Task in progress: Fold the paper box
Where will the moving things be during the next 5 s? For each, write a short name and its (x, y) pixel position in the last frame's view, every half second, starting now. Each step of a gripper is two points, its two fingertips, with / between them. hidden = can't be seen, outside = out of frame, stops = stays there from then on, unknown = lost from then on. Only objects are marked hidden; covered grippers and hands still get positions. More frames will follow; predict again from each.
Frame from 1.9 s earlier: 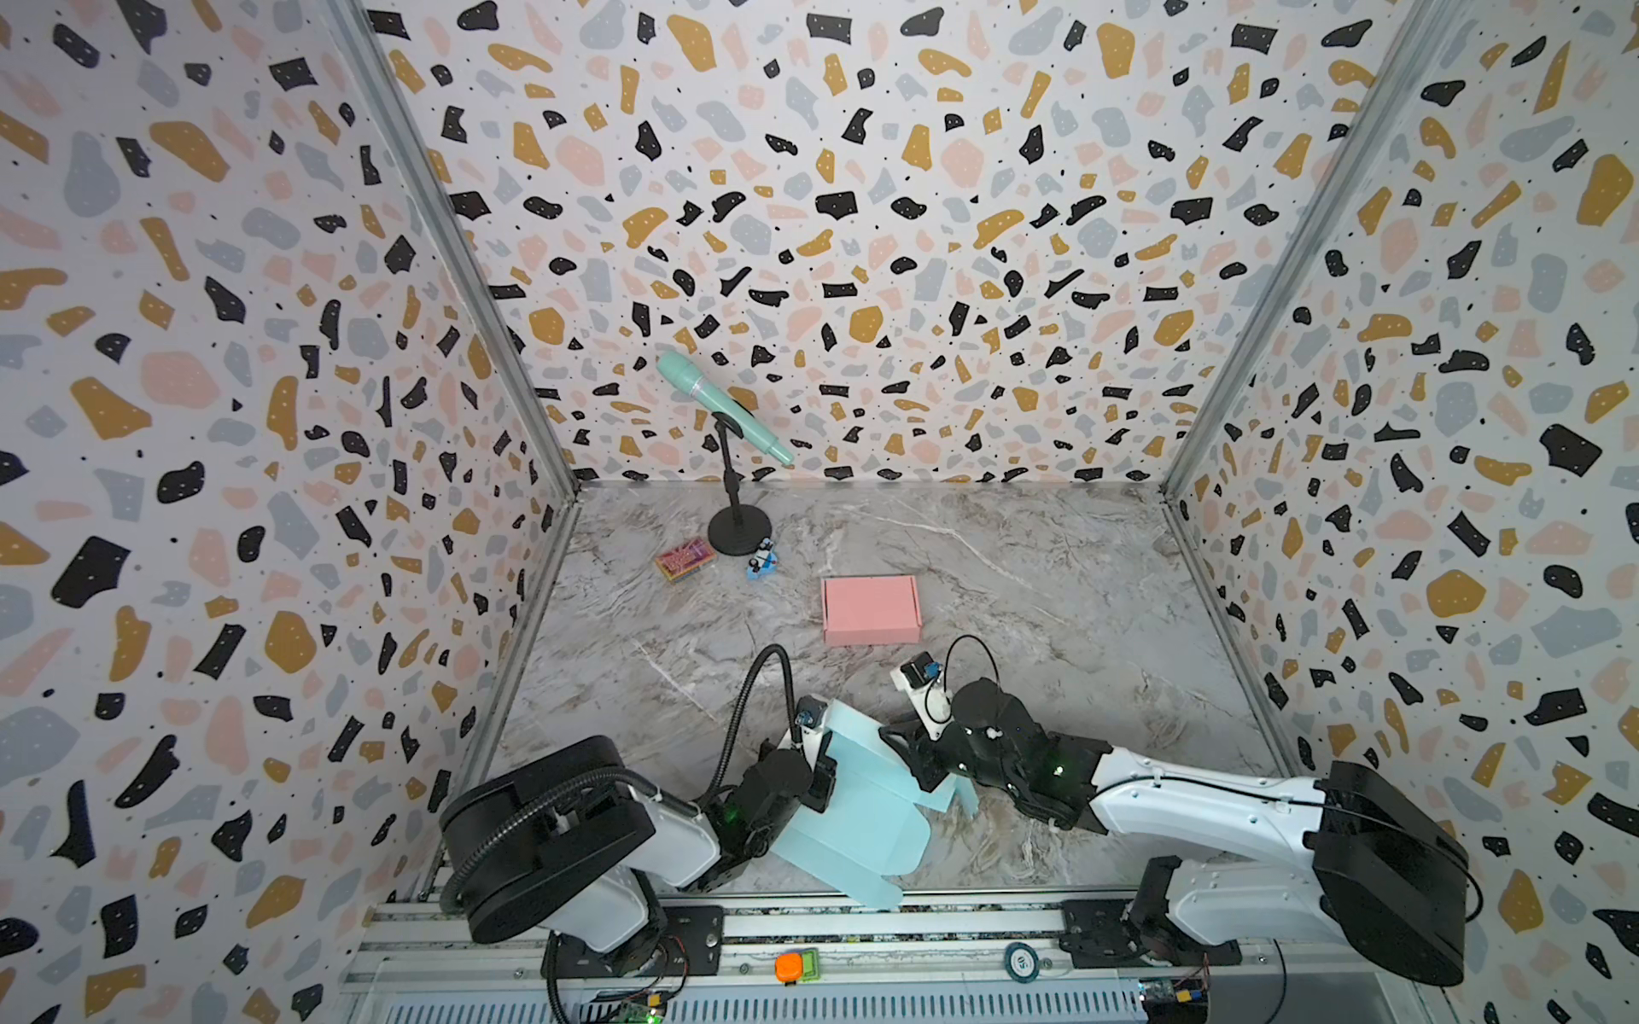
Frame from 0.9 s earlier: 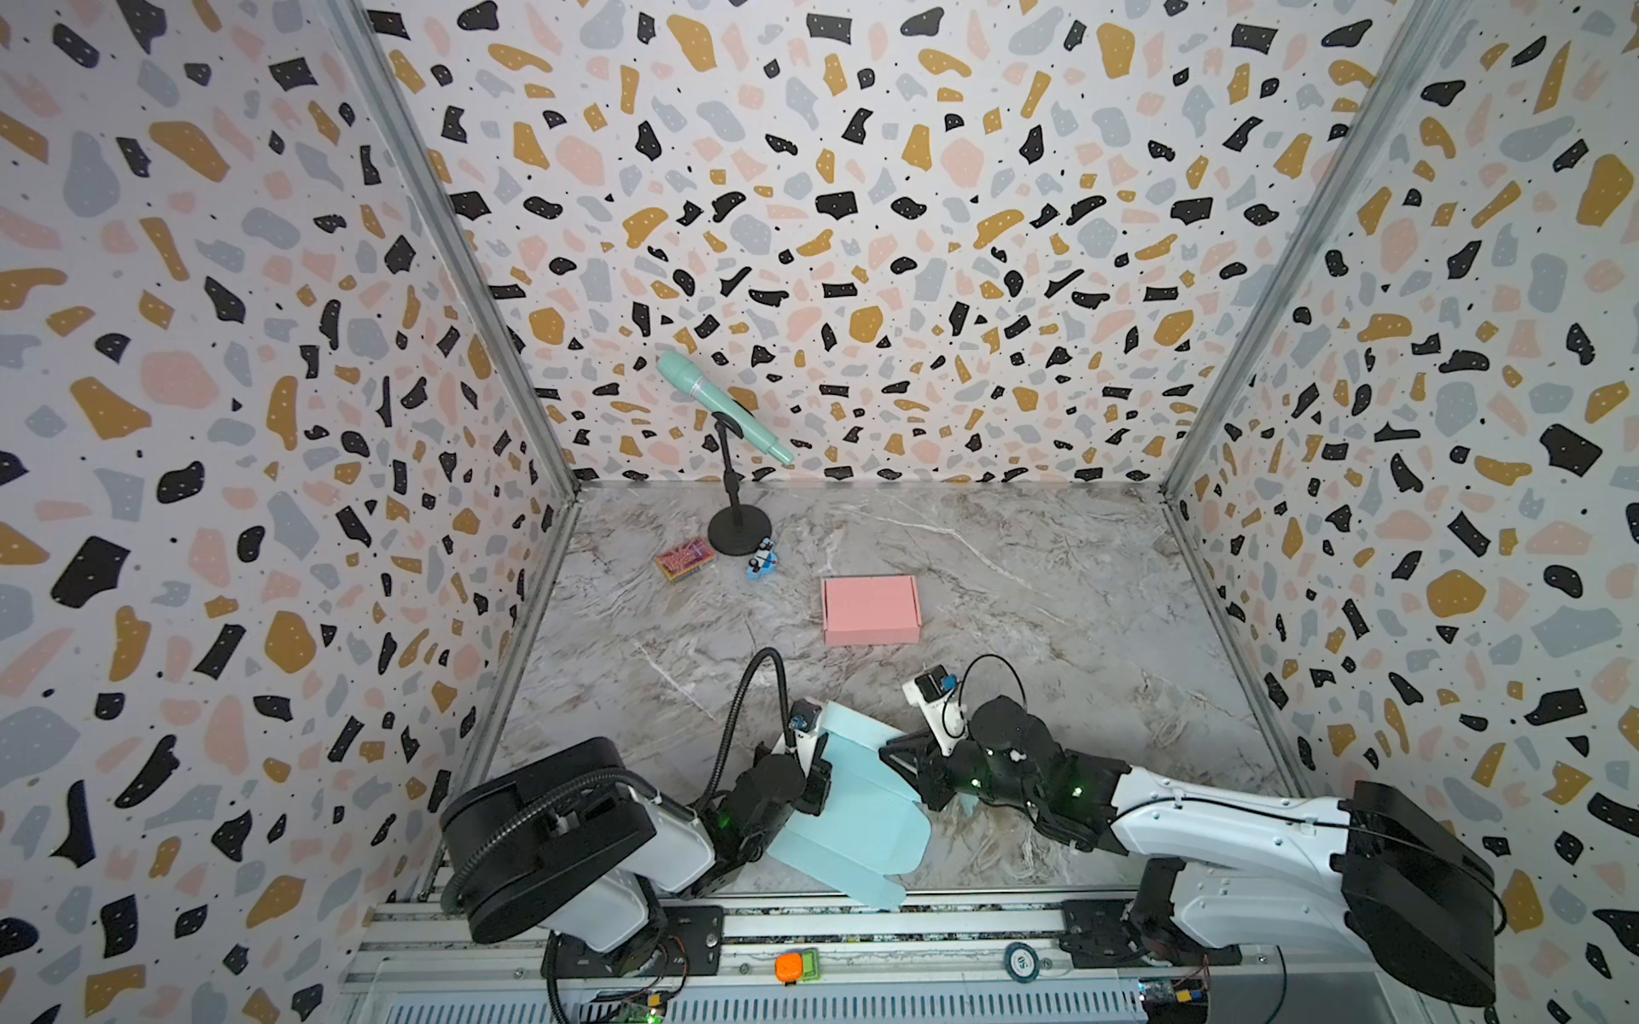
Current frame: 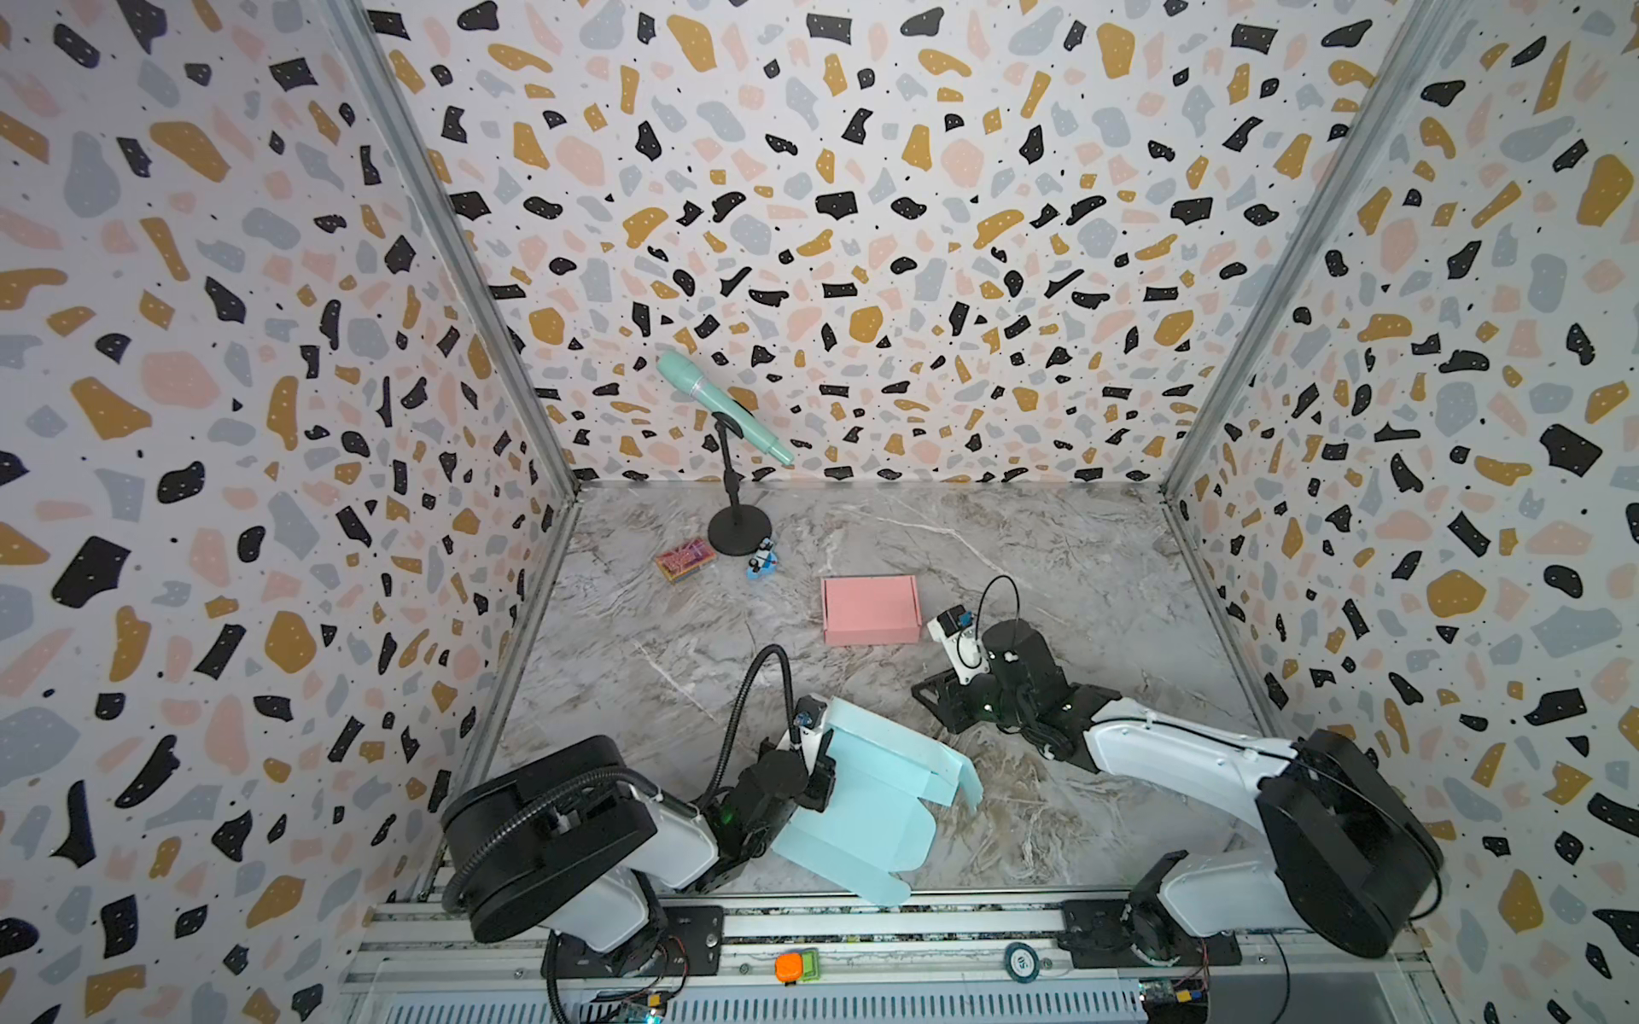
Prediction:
robot's left gripper: (825, 730)/(830, 733) (828, 731)/(832, 733) (827, 730)/(833, 733) (832, 725)/(843, 731) (834, 722)/(843, 727) (835, 722)/(840, 724) (819, 719)/(823, 721) (797, 709)/(803, 710) stops
robot's right gripper: (913, 688)/(925, 683) (874, 721)/(881, 717) (869, 731)/(874, 727) (877, 727)/(883, 722) (879, 729)/(885, 725) (892, 717)/(899, 711) (952, 697)/(961, 691) (928, 723)/(933, 719) (924, 718)/(928, 716) stops

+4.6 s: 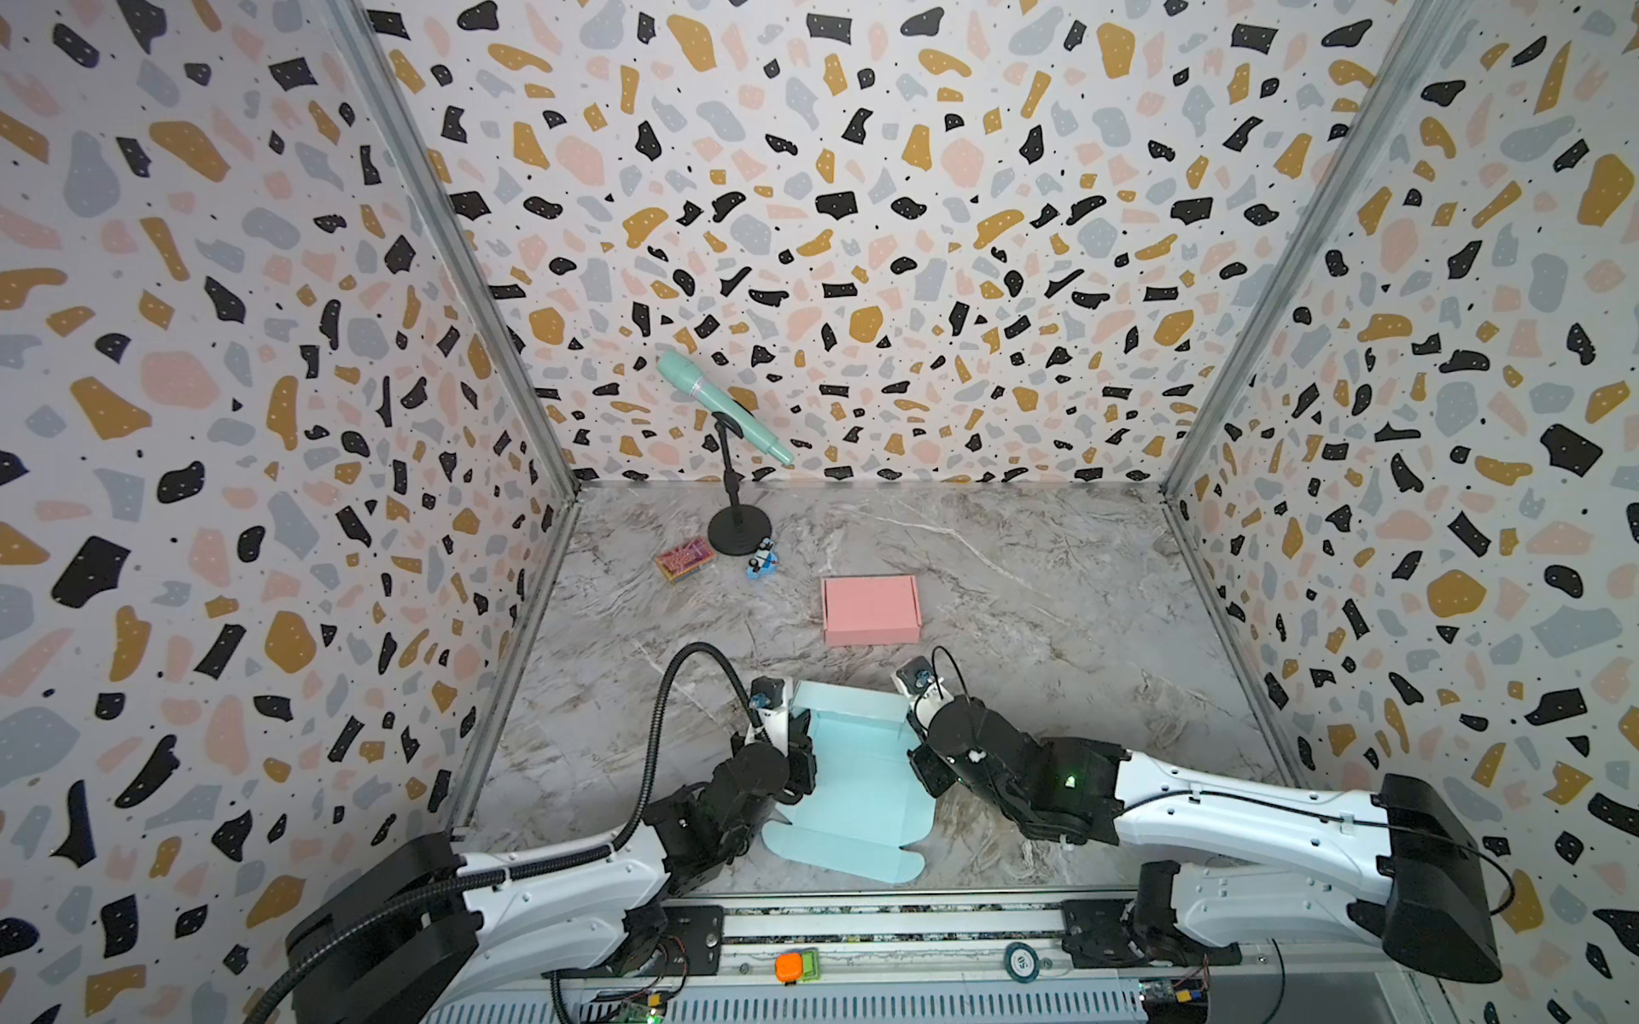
robot's right gripper: (907, 715)/(910, 713) (916, 714)/(919, 712) (929, 735)/(940, 723) (960, 742)/(974, 726) (957, 737)/(970, 719) (951, 728)/(961, 711) (939, 727)/(949, 712) (942, 727)/(952, 713) (955, 732)/(965, 717) (974, 734)/(987, 717) (978, 727)/(992, 707)

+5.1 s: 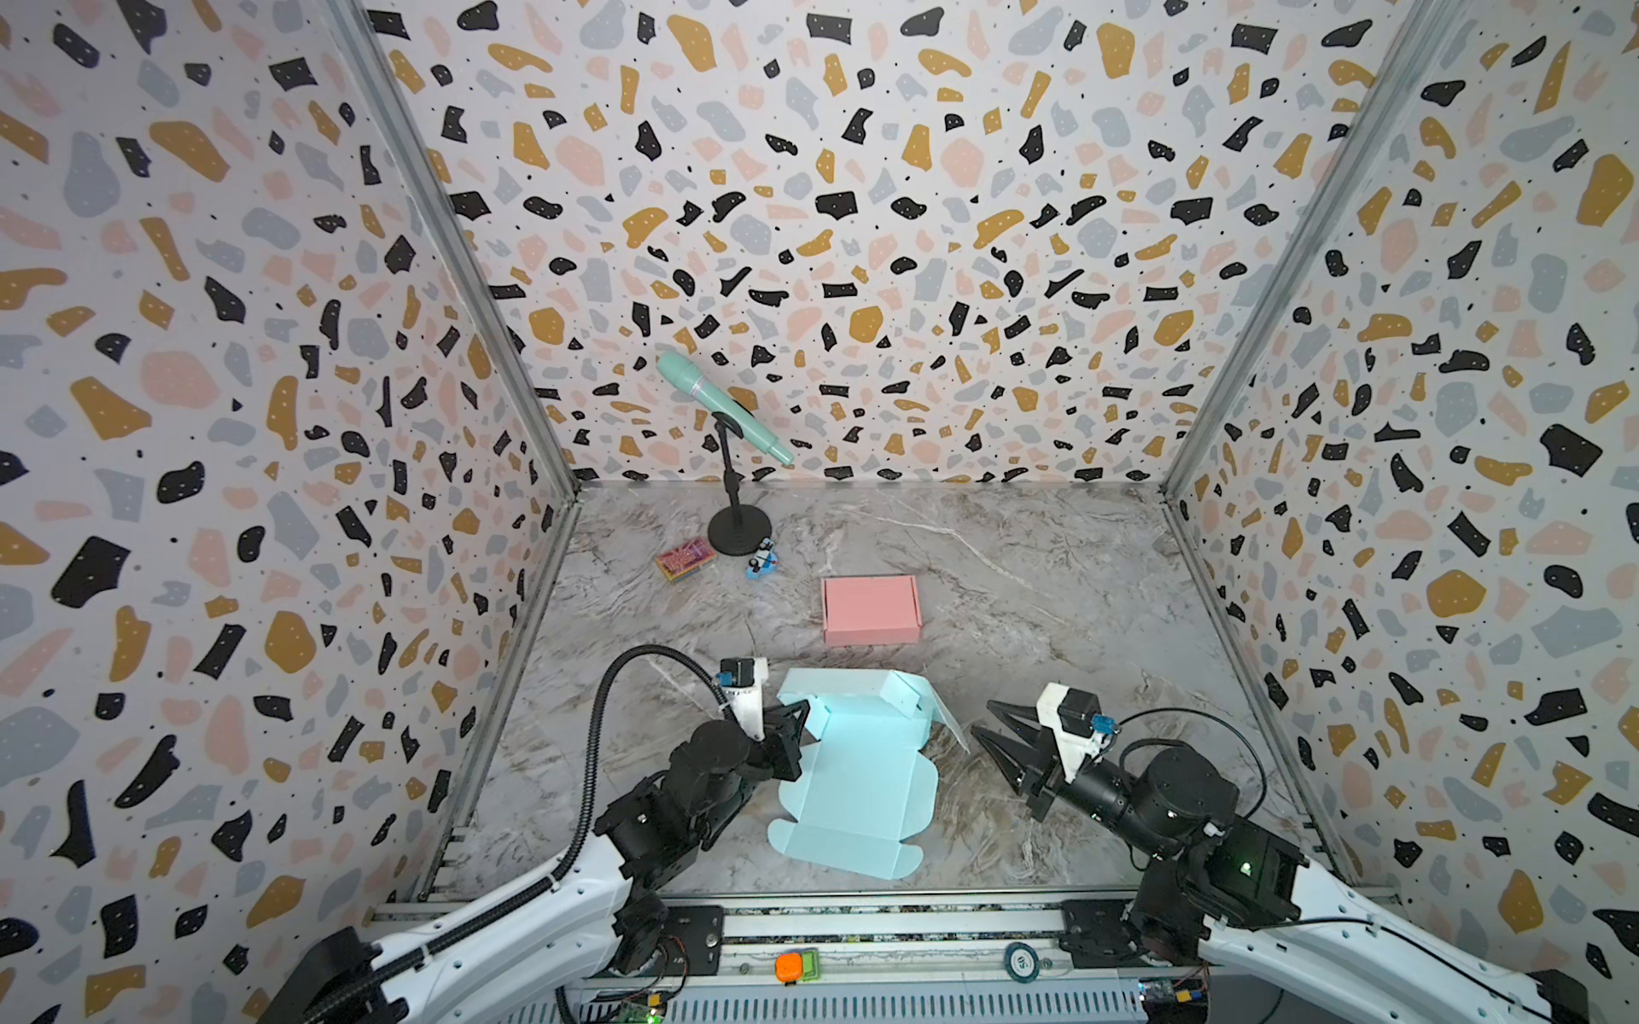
robot's right gripper: (974, 725)/(989, 705) (938, 734)/(953, 714) (920, 730)/(927, 721) (888, 726)/(902, 711) (867, 704)/(885, 690) (857, 689)/(875, 677) (871, 671)/(874, 670) (872, 671)/(875, 669) (867, 673)/(872, 670) (860, 677)/(872, 671) (872, 669)/(876, 667)

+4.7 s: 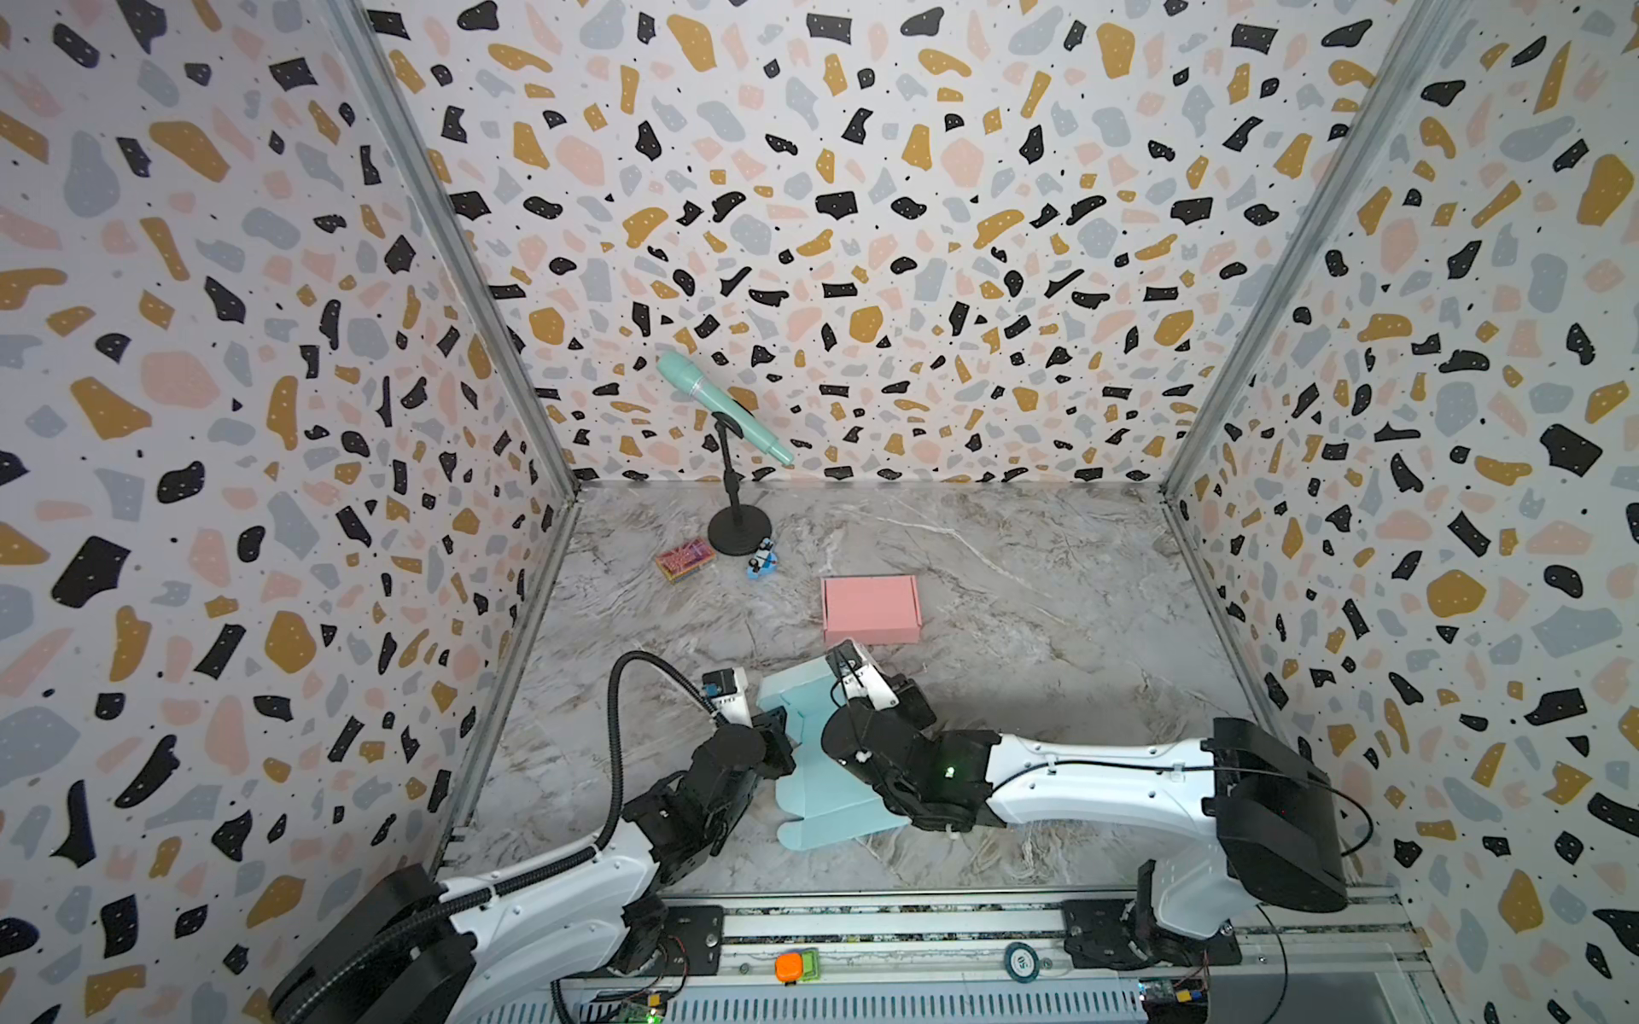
robot's left gripper: (781, 713)/(785, 712) (785, 714)/(788, 713) (781, 710)/(785, 709) (785, 707)/(788, 707) (788, 700)/(792, 699) (784, 693)/(788, 692) (806, 705)/(812, 706) (822, 712)/(829, 714) stops
robot's right gripper: (865, 674)/(872, 670) (874, 658)/(878, 657) (867, 650)/(870, 649) (871, 656)/(881, 652) (860, 671)/(891, 657) (861, 702)/(913, 675) (892, 691)/(940, 665) (908, 700)/(953, 677) (909, 698)/(953, 676) (908, 696)/(953, 673) (871, 705)/(905, 683)

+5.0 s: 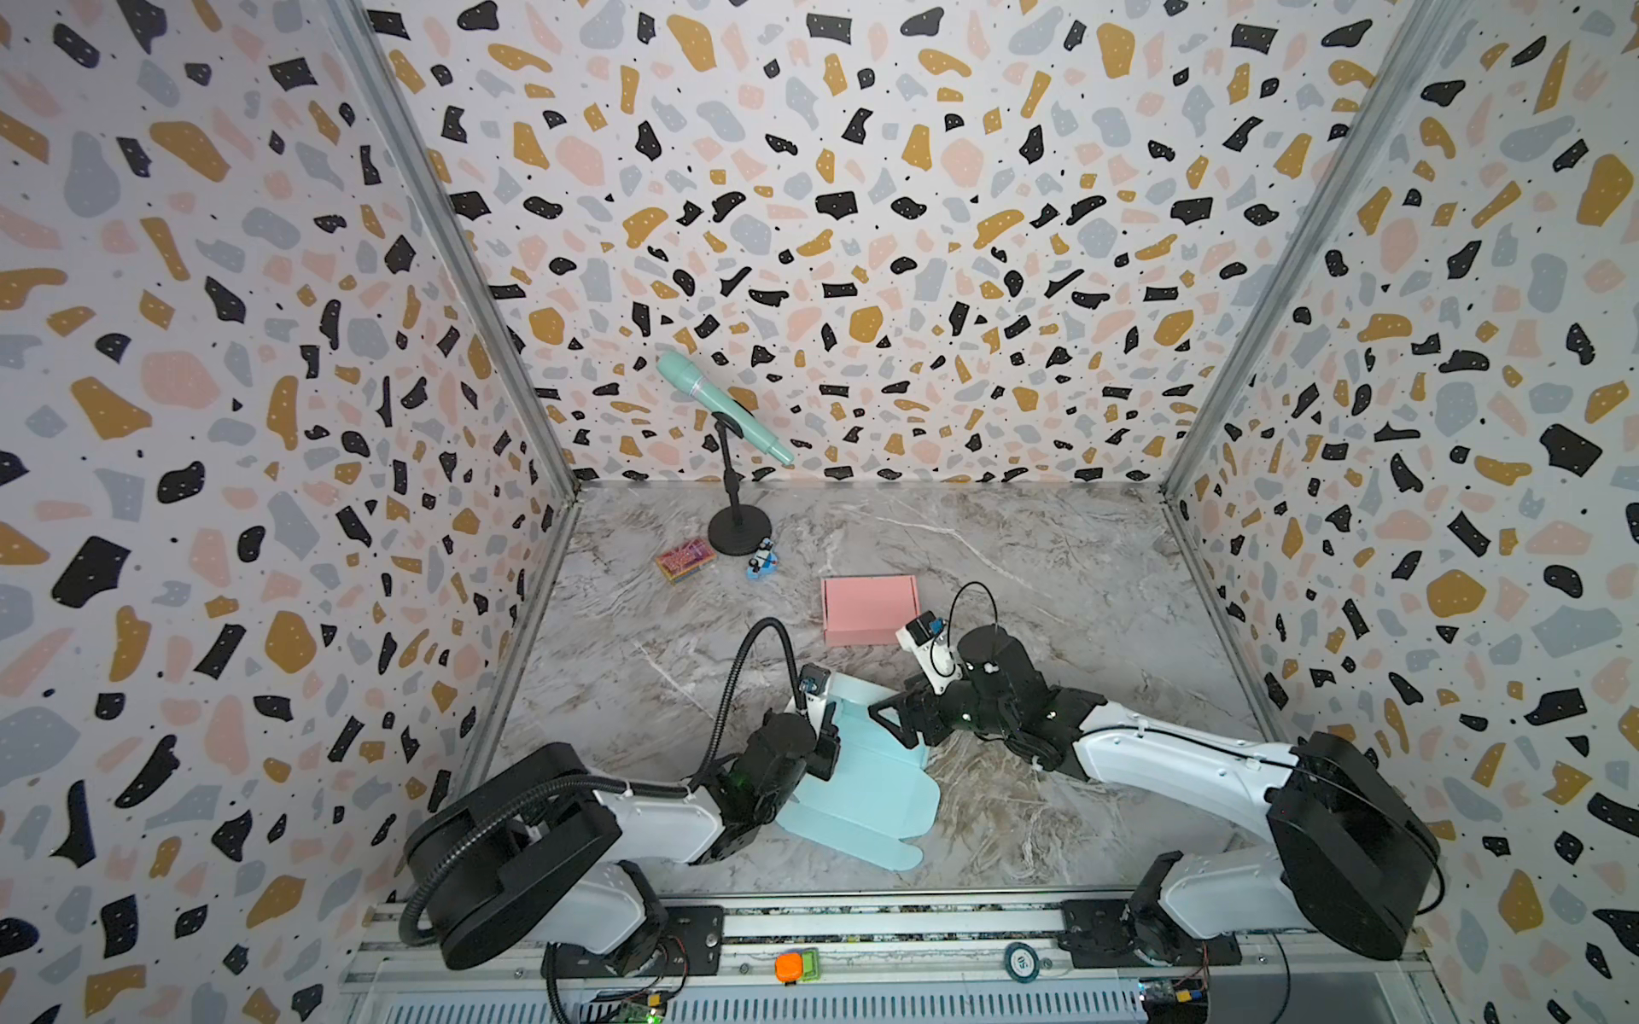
mint green paper box: (860, 771) (858, 773) (856, 773) (855, 773) (855, 773) (855, 773) (864, 760) (872, 744) stops
robot's left gripper: (825, 703)/(833, 707) (824, 699)/(831, 702) (823, 699)/(829, 701) (819, 699)/(831, 703) (814, 707)/(831, 713) (799, 720)/(820, 726) (786, 727)/(809, 731) (766, 750)/(799, 750) (774, 774)/(802, 767) (796, 775)/(817, 767) (826, 775)/(842, 768)
robot's right gripper: (871, 705)/(905, 683) (863, 718)/(888, 696) (864, 726)/(889, 705) (871, 727)/(902, 704) (865, 723)/(900, 697) (869, 719)/(904, 695) (887, 708)/(914, 692) (907, 697)/(930, 686) (923, 692)/(944, 684) stops

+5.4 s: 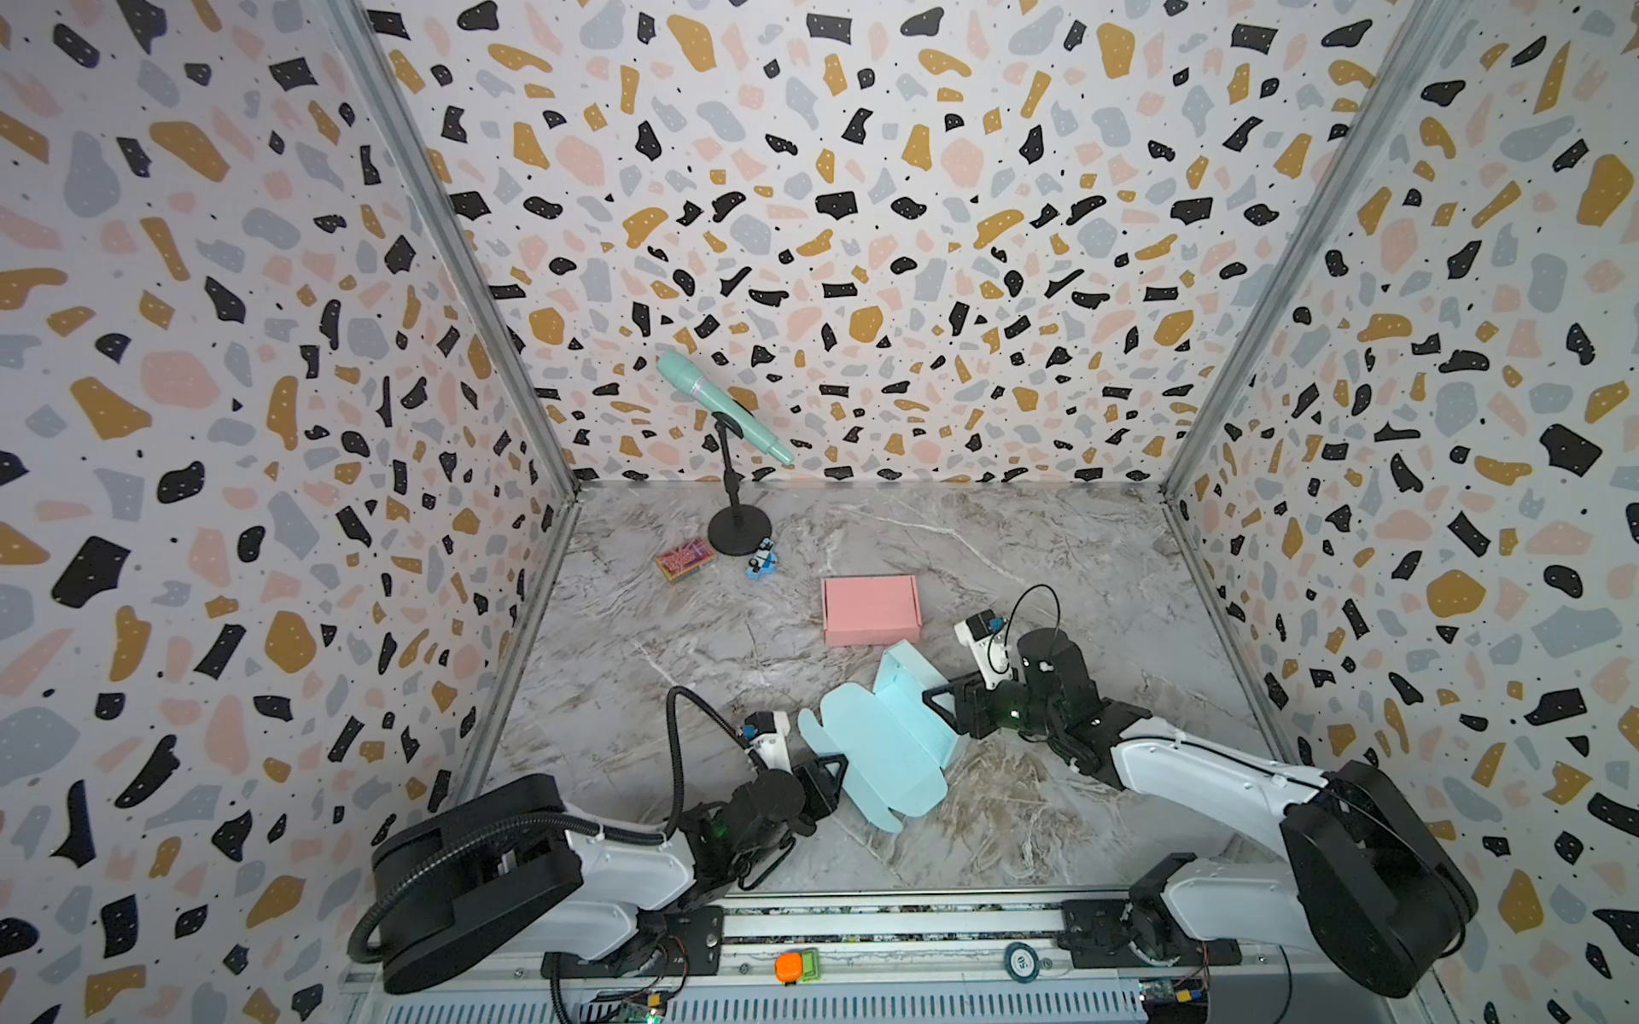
mint green paper box: (884, 735) (889, 740) (889, 740) (901, 734) (910, 744) (912, 752) (909, 758) stops
robot's left gripper: (835, 764)/(844, 760) (835, 762)/(838, 760) (829, 755)/(830, 755) (838, 737)/(839, 737) (848, 729)/(850, 730) (863, 716)/(864, 717) (884, 716)/(885, 717) stops
robot's right gripper: (926, 693)/(947, 684) (927, 691)/(956, 678) (948, 689)/(980, 672) (965, 685)/(998, 663) (965, 692)/(996, 661) (956, 697)/(982, 660) (949, 702)/(974, 663) (940, 711)/(964, 671) (928, 700)/(950, 666) (926, 696)/(934, 680) (922, 699)/(924, 694)

